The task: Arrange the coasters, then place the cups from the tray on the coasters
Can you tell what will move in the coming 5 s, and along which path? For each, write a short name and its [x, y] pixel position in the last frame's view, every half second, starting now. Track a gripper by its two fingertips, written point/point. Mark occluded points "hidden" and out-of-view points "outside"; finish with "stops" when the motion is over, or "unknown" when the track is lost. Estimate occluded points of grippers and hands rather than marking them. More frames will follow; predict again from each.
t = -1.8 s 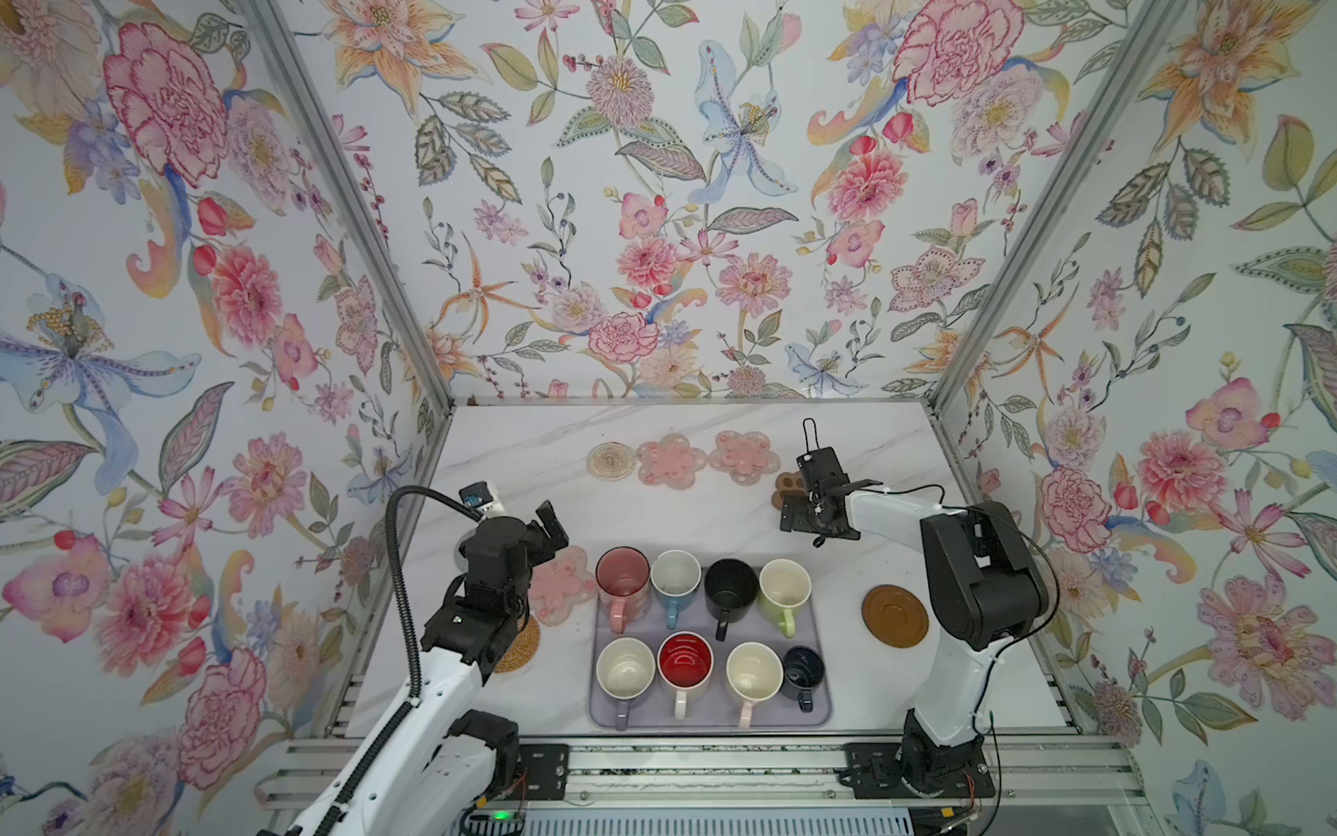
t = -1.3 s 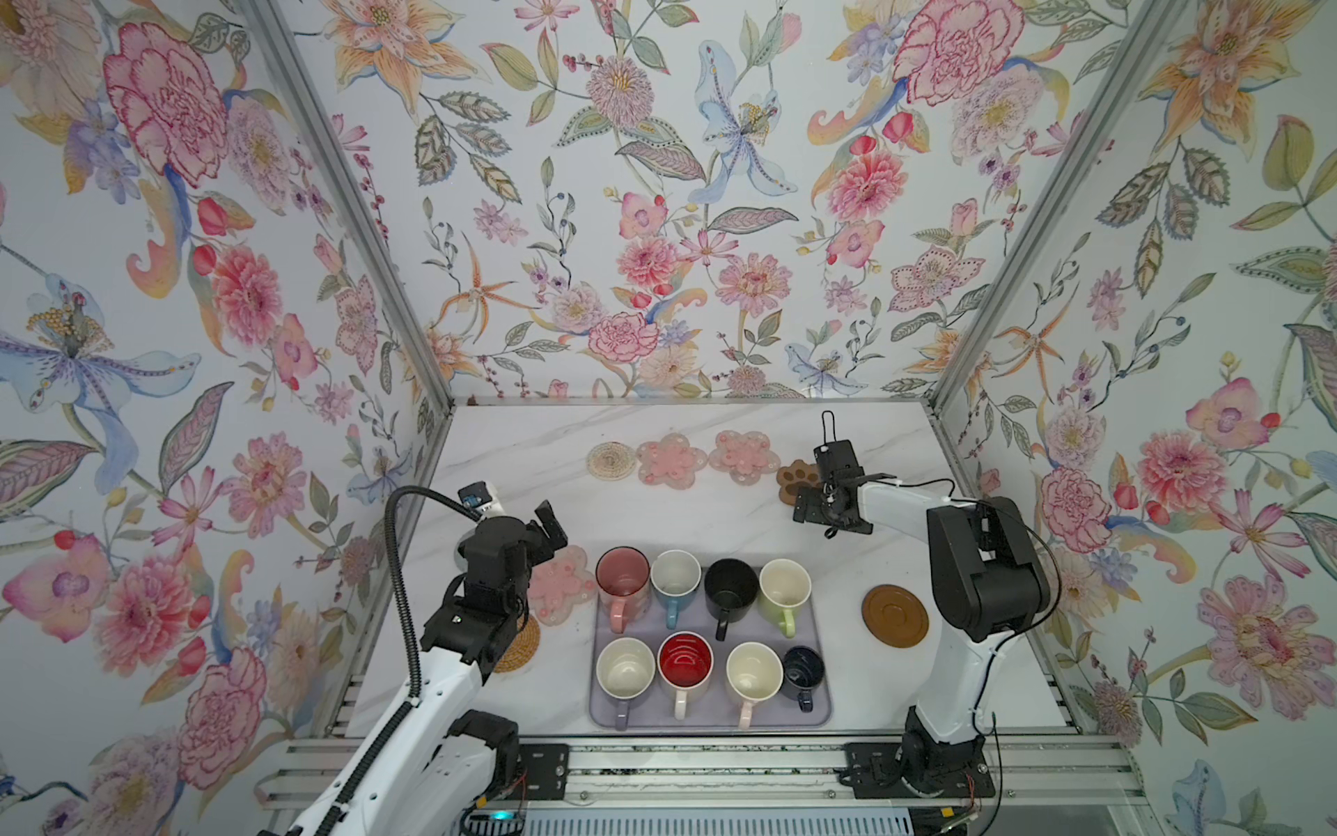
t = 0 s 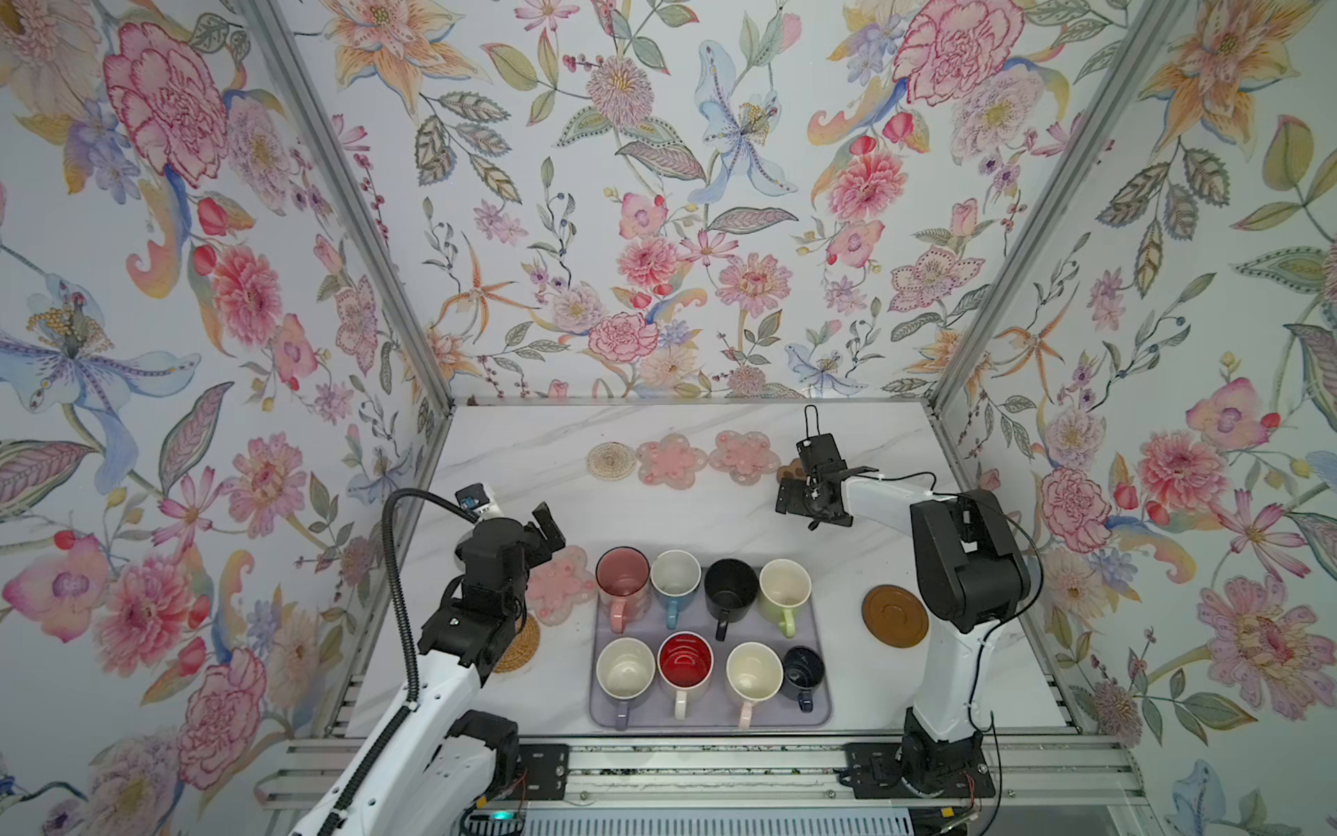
round dark brown coaster: [894, 614] [894, 614] [894, 614] [894, 614] [894, 614] [894, 614] [894, 614] [894, 614] [894, 614] [890, 609] [870, 582]
right gripper: [777, 510]/[781, 485] [780, 503]/[784, 477] [782, 496]/[787, 469] [781, 486]/[785, 459] [781, 480]/[785, 453] [808, 502]/[816, 475] [820, 526]/[828, 496] [836, 554]/[853, 523] [841, 575]/[859, 545] [838, 582]/[858, 555] [818, 556]/[835, 529]

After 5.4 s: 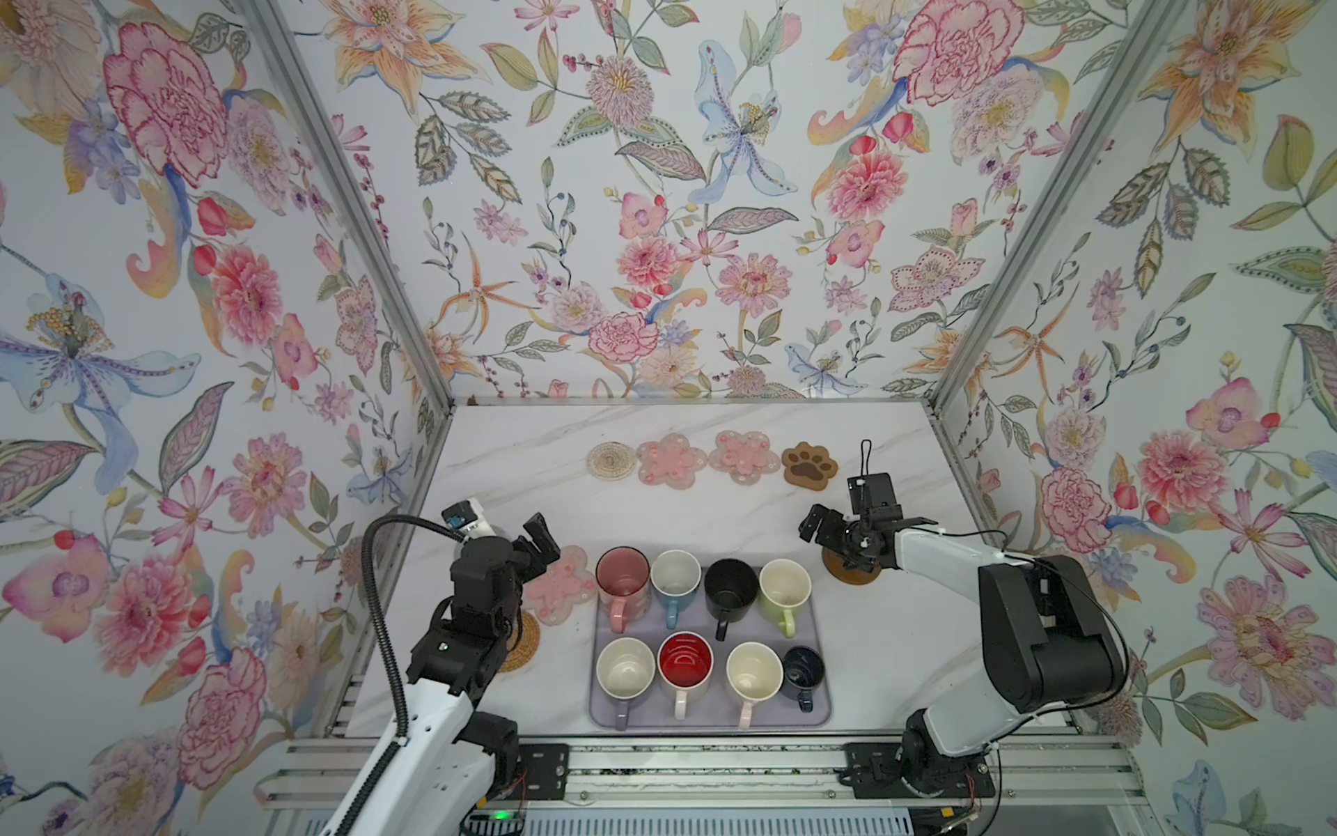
round dark brown coaster: [852, 558] [831, 538] [817, 526] stops
round grey coaster: hidden hidden hidden hidden hidden hidden hidden [485, 545] [503, 528] [541, 516] [578, 514]
left gripper: [537, 514]/[558, 554] [533, 517]/[555, 555] [532, 518]/[555, 556] [534, 519]/[557, 557] [527, 520]/[549, 554] [510, 518]/[531, 545] [512, 507]/[532, 532] [517, 495]/[536, 518] [536, 479]/[554, 503] [576, 474]/[593, 499] [614, 474]/[630, 500]
right gripper: [800, 533]/[815, 506] [780, 515]/[793, 489] [767, 506]/[779, 481] [787, 496]/[799, 469] [813, 491]/[824, 462] [815, 504]/[825, 475] [822, 507]/[832, 478] stops

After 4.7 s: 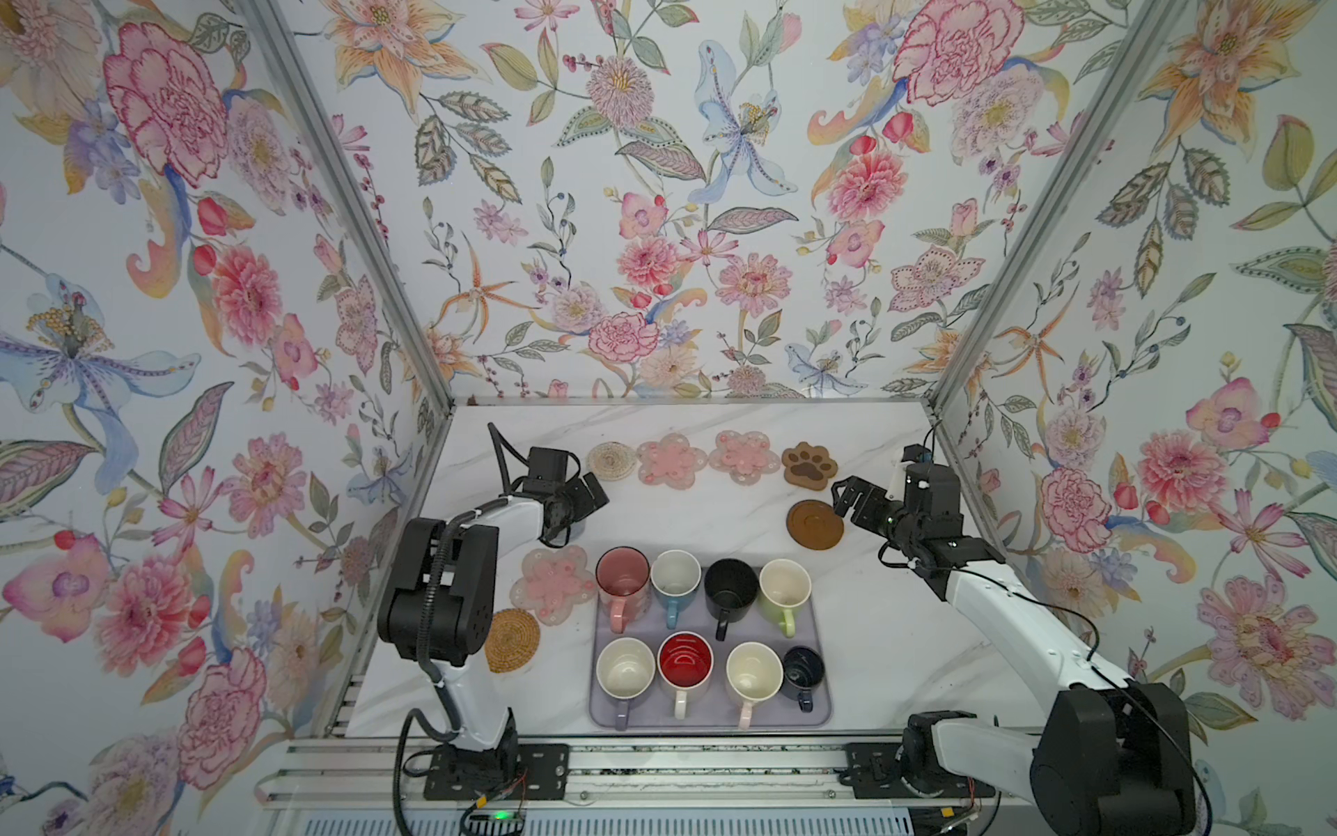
round grey coaster: [556, 514] [589, 514] [623, 514] [658, 511] [693, 503] [710, 500] [672, 506] [623, 516] [624, 516] [645, 515] [674, 516]
left gripper: [591, 474]/[608, 500] [626, 474]/[642, 500] [660, 474]/[675, 500] [696, 472]/[710, 497] [732, 465]/[742, 492] [752, 459]/[762, 489] [744, 451]/[750, 483] [708, 454]/[714, 486] [675, 478]/[681, 508] [686, 483]/[693, 513] [714, 488]/[720, 518]

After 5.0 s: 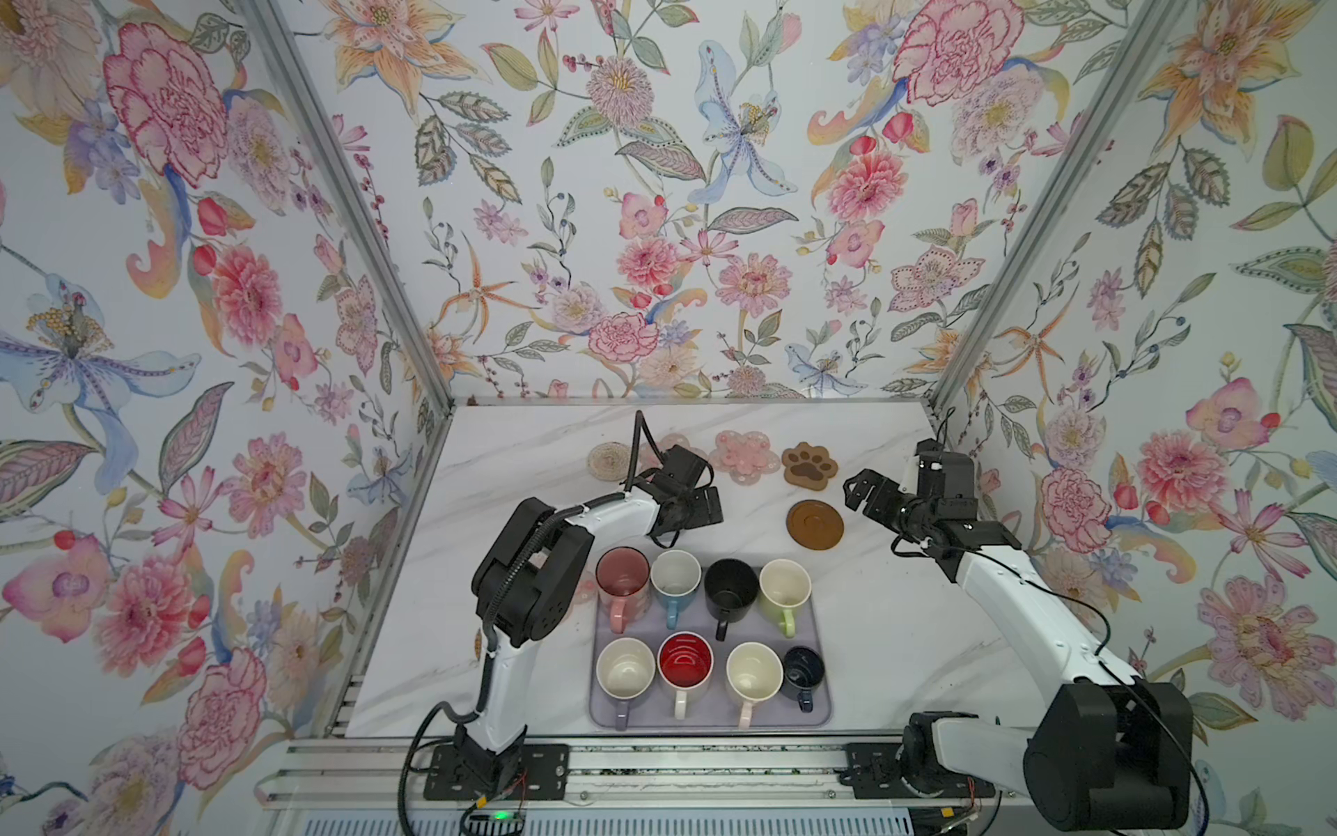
round grey coaster: [677, 516] [706, 516] [729, 516] [744, 516] stops
left gripper: [716, 489]/[723, 518] [744, 483]/[748, 512] [767, 483]/[773, 512] [792, 489]/[796, 518] [765, 459]/[768, 495] [670, 474]/[676, 512] [589, 543]/[600, 574] [575, 570]/[587, 595] [573, 580]/[587, 602] stops
right gripper: [844, 502]/[856, 472] [844, 504]/[856, 474] [844, 504]/[856, 474] [842, 504]/[854, 474] [847, 502]/[857, 472] [843, 503]/[851, 474] [831, 509]/[838, 480] [822, 513]/[828, 482] stops

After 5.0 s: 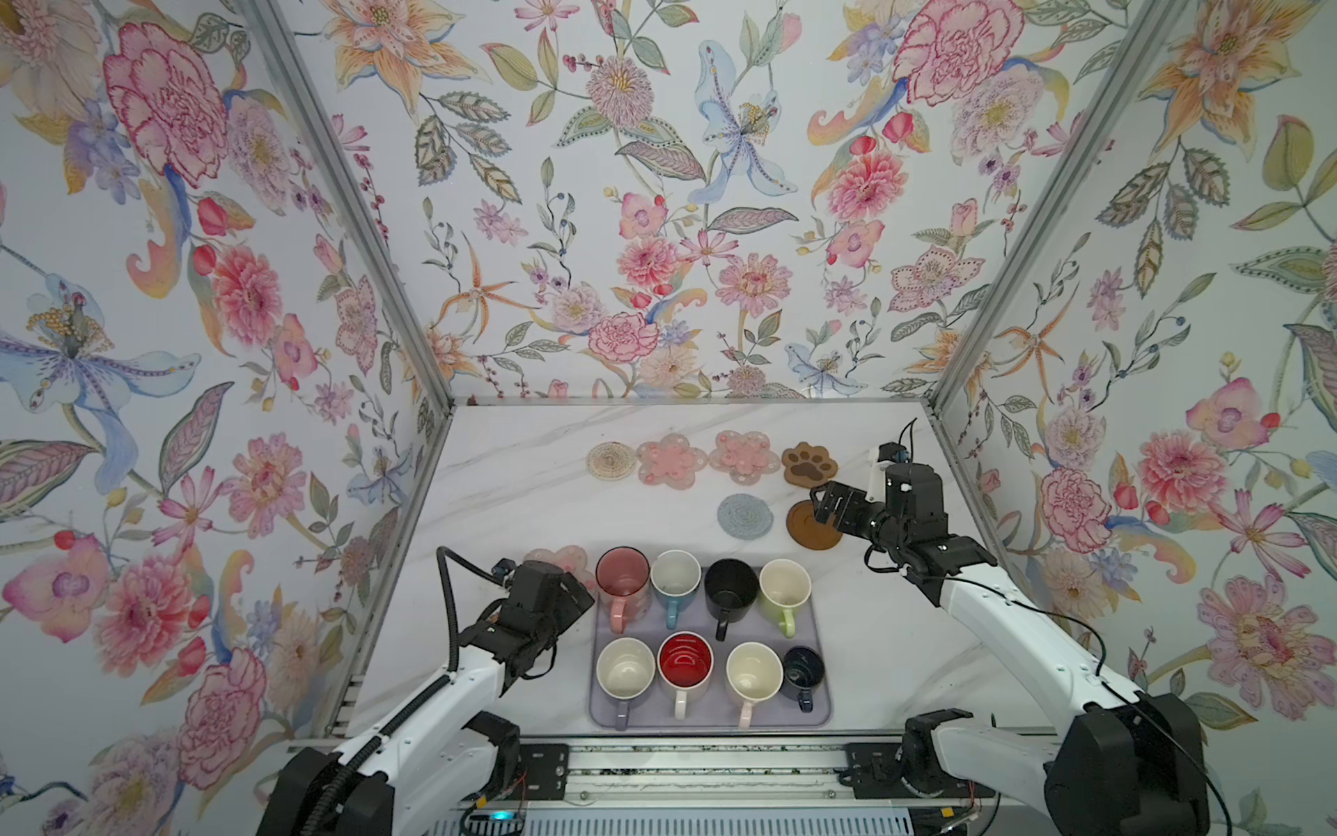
pink flower-shaped coaster: [556, 581] [556, 571] [562, 554] [569, 539] [572, 532] [572, 531] [574, 532] [579, 533] [593, 529] [612, 529] [633, 531]
left gripper: [579, 581]/[593, 602] [577, 568]/[591, 589] [577, 546]/[591, 567] [579, 527]/[594, 548] [571, 517]/[585, 539] [562, 510]/[579, 535] [565, 501]/[582, 526] [570, 493]/[587, 518] [585, 483]/[602, 510] [604, 481]/[618, 508] [625, 482]/[638, 510]

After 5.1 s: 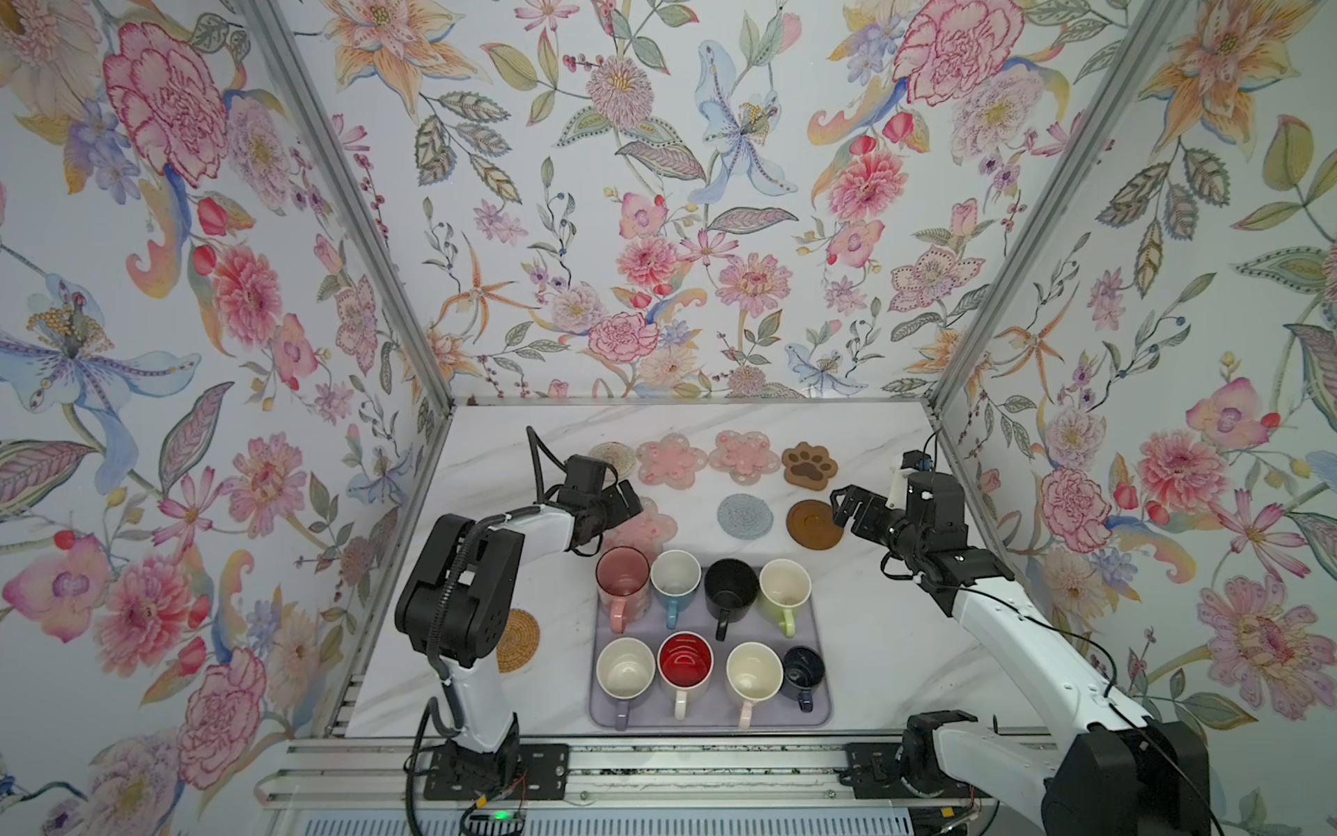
pink flower-shaped coaster: [637, 531] [648, 533] [652, 533] [652, 533] [653, 533] [658, 533] [664, 533] stops
left gripper: [629, 483]/[641, 510] [641, 477]/[654, 504] [646, 476]/[659, 504] [644, 479]/[657, 508] [643, 487]/[654, 515] [651, 485]/[662, 512] [664, 479]/[677, 504] [671, 464]/[683, 491] [654, 454]/[664, 485] [660, 460]/[671, 490] [665, 467]/[677, 496]

